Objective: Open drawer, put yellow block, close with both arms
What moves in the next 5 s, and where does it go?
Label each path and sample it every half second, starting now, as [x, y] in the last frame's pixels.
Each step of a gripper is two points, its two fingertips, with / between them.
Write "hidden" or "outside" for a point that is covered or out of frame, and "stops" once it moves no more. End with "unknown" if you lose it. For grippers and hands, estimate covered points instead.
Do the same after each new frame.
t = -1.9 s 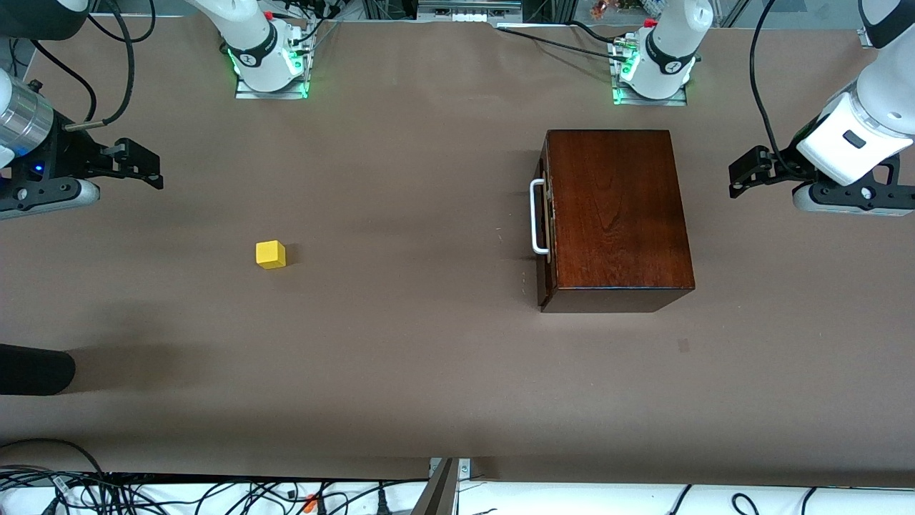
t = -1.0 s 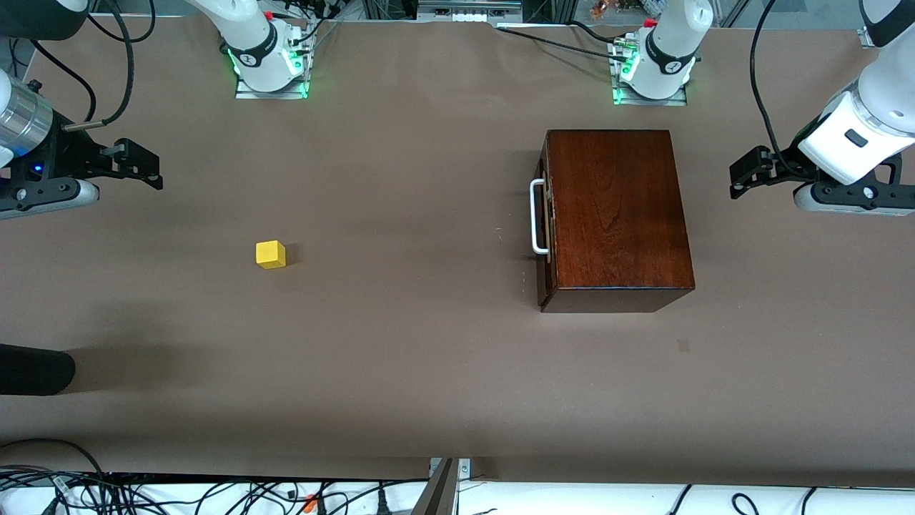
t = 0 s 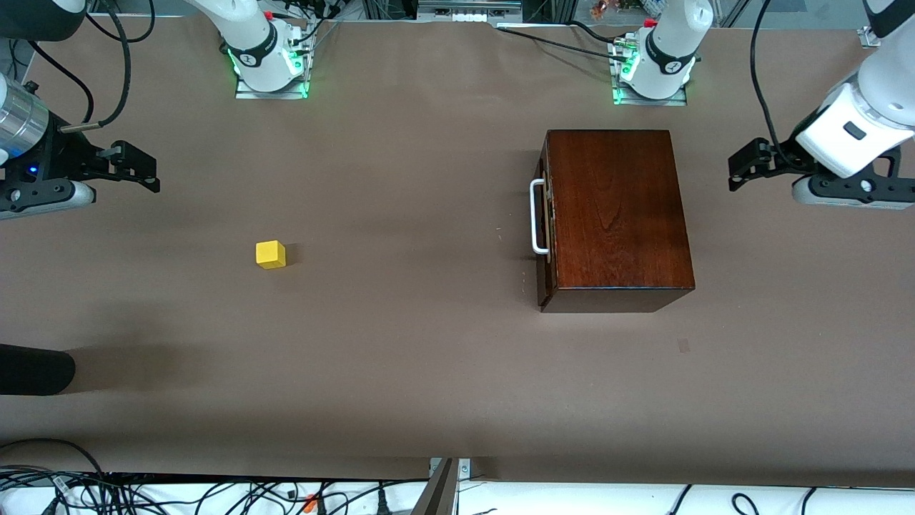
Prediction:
robot's left gripper: [732, 186]/[791, 190] [619, 164]/[676, 164] [510, 147]/[561, 142] [474, 169]/[520, 163] [483, 196]/[527, 193] [498, 211]/[539, 210] [498, 216]/[538, 215] [499, 222]/[539, 219] [498, 224]/[537, 221] [493, 223]/[532, 221] [485, 221]/[523, 218]

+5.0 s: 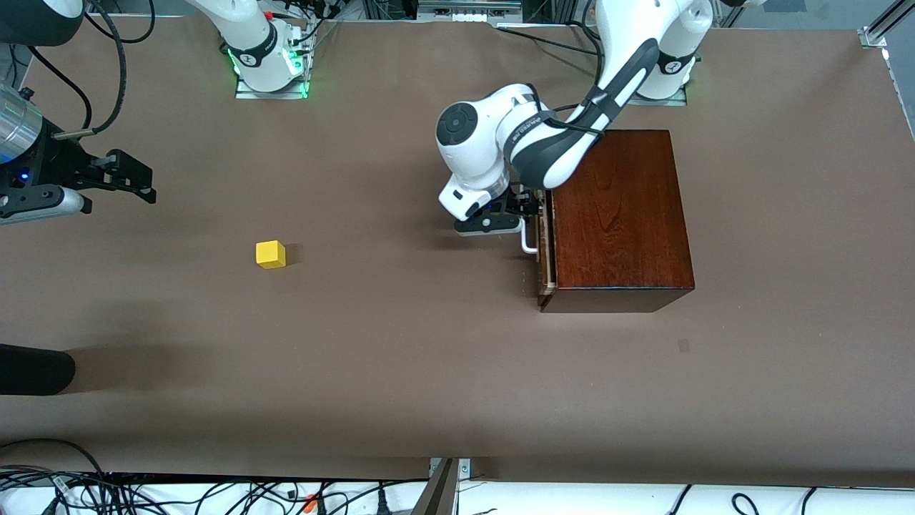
wooden drawer with white handle: [596, 220] [588, 220] [578, 220] [567, 220] [557, 220] [543, 220] [537, 220] stops
robot's left gripper: [485, 221]/[524, 218] [476, 221]/[515, 217] [466, 220]/[505, 217] [451, 216]/[490, 213] [442, 214]/[480, 211] [433, 214]/[472, 211] [420, 214]/[460, 211] [427, 219]/[469, 214] [507, 203]/[559, 199] [618, 198]/[675, 195] [674, 195]/[730, 195]
robot's right gripper: [92, 207]/[151, 198] [91, 207]/[150, 199] [91, 209]/[150, 200] [84, 212]/[143, 204] [83, 213]/[142, 205] [83, 213]/[142, 206] [89, 212]/[146, 209] [102, 222]/[157, 220] [131, 233]/[182, 231] [178, 257]/[224, 251] [225, 259]/[264, 254]

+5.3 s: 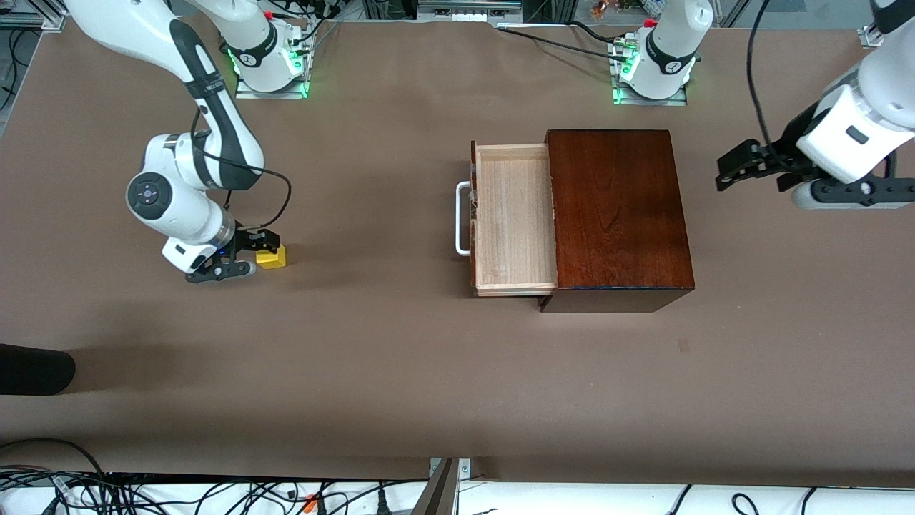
yellow block: [270, 255] [270, 255] [270, 255] [270, 258] [267, 264] [308, 241] [386, 215] [471, 189] [489, 192] [499, 197] [497, 205]
robot's left gripper: [718, 185]/[775, 185] [746, 181]/[804, 187] [747, 180]/[805, 190] [734, 184]/[793, 194] [735, 183]/[793, 192] stops
robot's right gripper: [234, 256]/[272, 250] [244, 252]/[281, 246] [251, 252]/[278, 248] [256, 257]/[277, 253] [247, 264]/[271, 257] [280, 242]/[306, 230] [371, 212]/[393, 194] [459, 195]/[473, 174] [485, 198]/[492, 176] [498, 206]/[500, 183] [497, 216]/[498, 194]

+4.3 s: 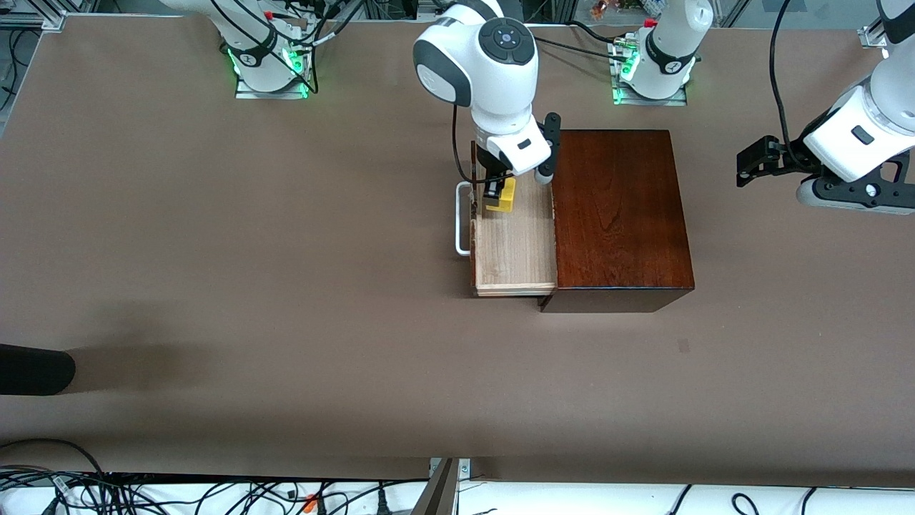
robot's left gripper: [740, 181]/[800, 187] [738, 181]/[797, 188] [738, 181]/[797, 188] [738, 181]/[797, 188] [738, 181]/[797, 188] [738, 181]/[797, 188] [725, 178]/[784, 187] [644, 151]/[700, 171] [524, 105]/[567, 140] [452, 107]/[471, 150] [439, 150]/[439, 189]
robot's right gripper: [493, 203]/[497, 181] [498, 213]/[500, 191] [492, 219]/[492, 198] [490, 223]/[490, 202] [490, 226]/[490, 200] [482, 215]/[485, 177] [429, 215]/[445, 170] [277, 206]/[316, 158] [175, 200]/[229, 157] [104, 176]/[162, 142] [75, 165]/[133, 141]

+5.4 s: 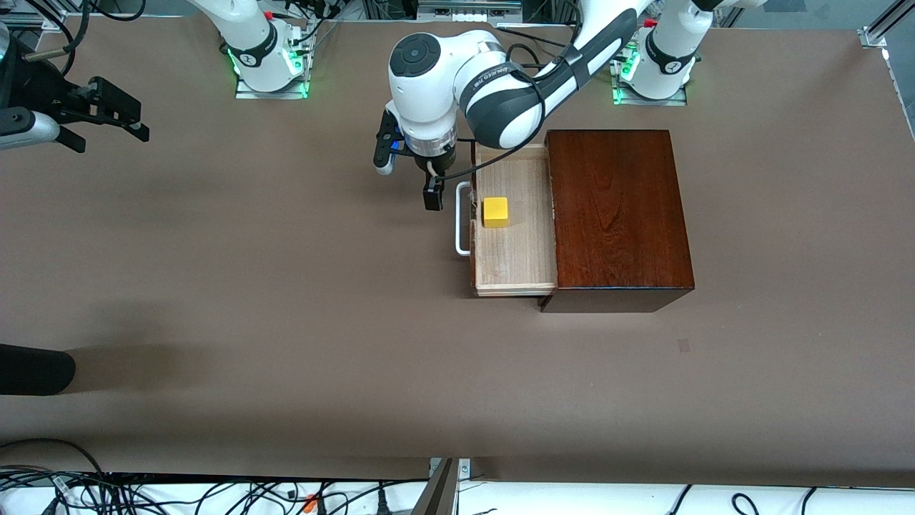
yellow block: [495, 212] [495, 212] [495, 212] [495, 212] [498, 212] [505, 212] [512, 212] [524, 212] hidden hidden hidden
wooden drawer with white handle: [532, 220] [532, 220] [532, 220] [532, 220] [535, 220] [542, 220] [550, 220] [561, 220] [577, 220] [592, 220] [605, 220]
robot's left gripper: [444, 170]/[438, 207] [453, 181]/[448, 218] [460, 186]/[456, 223] [467, 189]/[463, 226] [470, 190]/[467, 227] [477, 189]/[474, 226] [486, 190]/[484, 227] [495, 194]/[494, 232] [514, 201]/[515, 240] [531, 206]/[532, 245] [545, 206]/[547, 245]
robot's right gripper: [86, 147]/[145, 137] [79, 149]/[140, 142] [72, 152]/[133, 147] [71, 161]/[132, 156] stops

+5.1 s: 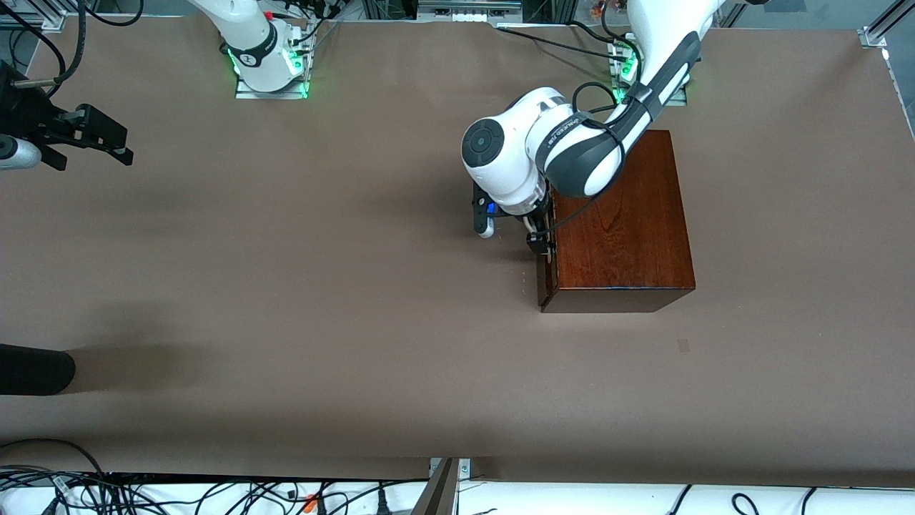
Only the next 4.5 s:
robot's left gripper: [545, 206]/[547, 245] [537, 204]/[543, 243] [483, 183]/[510, 212] [534, 169]/[586, 186] [624, 190]/[684, 198] [695, 197]/[755, 194] [720, 189]/[780, 188] [744, 180]/[804, 183] stops

